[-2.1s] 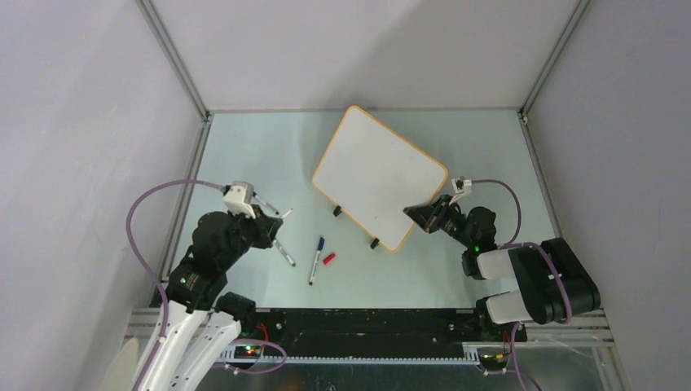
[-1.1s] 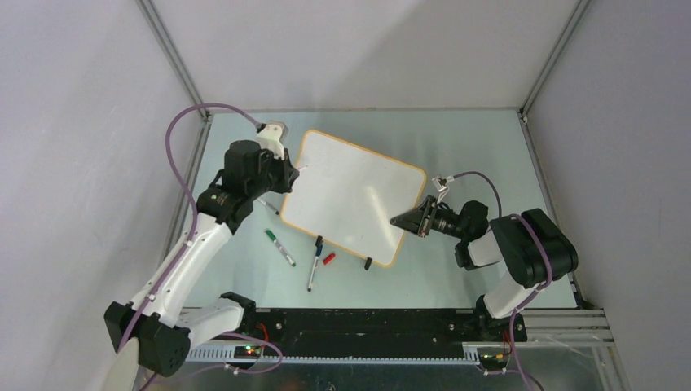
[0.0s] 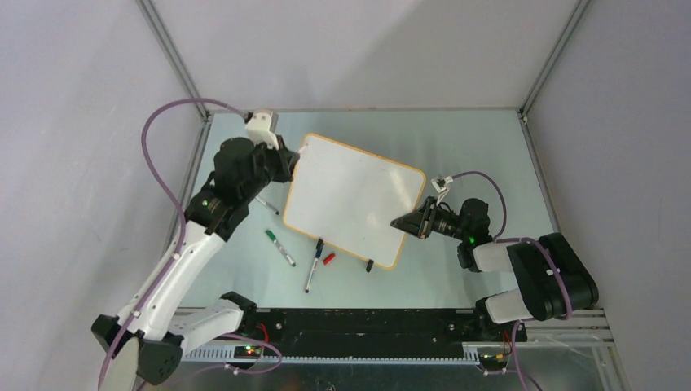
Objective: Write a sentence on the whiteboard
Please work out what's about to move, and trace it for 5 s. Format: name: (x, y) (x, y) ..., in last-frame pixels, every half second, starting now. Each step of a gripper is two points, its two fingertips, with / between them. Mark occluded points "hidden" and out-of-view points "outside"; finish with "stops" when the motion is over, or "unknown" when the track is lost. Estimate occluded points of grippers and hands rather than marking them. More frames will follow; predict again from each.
robot's left gripper: (296, 154)/(297, 155) (301, 136)/(303, 136) (295, 159)/(297, 159) (291, 162)/(293, 162) (289, 162)/(290, 163) (296, 166)/(298, 166) (303, 159)/(304, 159) (303, 144)/(304, 144) stops

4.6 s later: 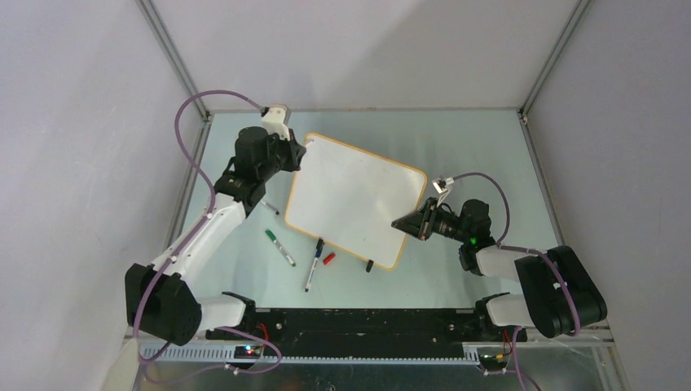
uncapped red marker: (296, 152) (296, 154) (295, 157) (295, 160) (294, 164) (295, 166) (297, 165) (298, 162) (300, 159) (304, 161) (305, 163)
robot's left gripper: (302, 148)/(303, 148) (302, 150)/(304, 150) (302, 152)/(304, 153) (302, 156)/(304, 156) (302, 160)/(303, 161) (302, 163)/(304, 164) (307, 165)/(308, 165) (308, 165)/(310, 165) (307, 154)/(309, 155) (311, 157)/(312, 158) (312, 160)/(313, 160)

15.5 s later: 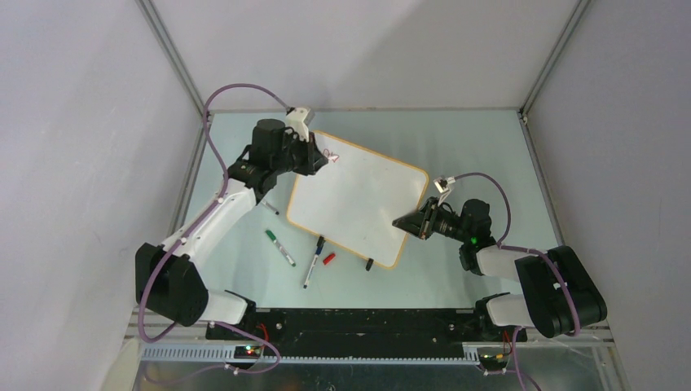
uncapped red marker: (317, 161) (314, 159) (310, 163) (308, 164) (306, 165) (304, 165) (306, 167) (309, 169) (317, 175) stops
robot's left gripper: (325, 159)/(326, 160) (322, 156)/(323, 156) (319, 159)/(320, 160) (317, 160)/(318, 161) (313, 160)/(315, 161) (311, 159)/(312, 160) (312, 162)/(314, 163) (316, 166)/(317, 167) (325, 172)/(326, 172) stops

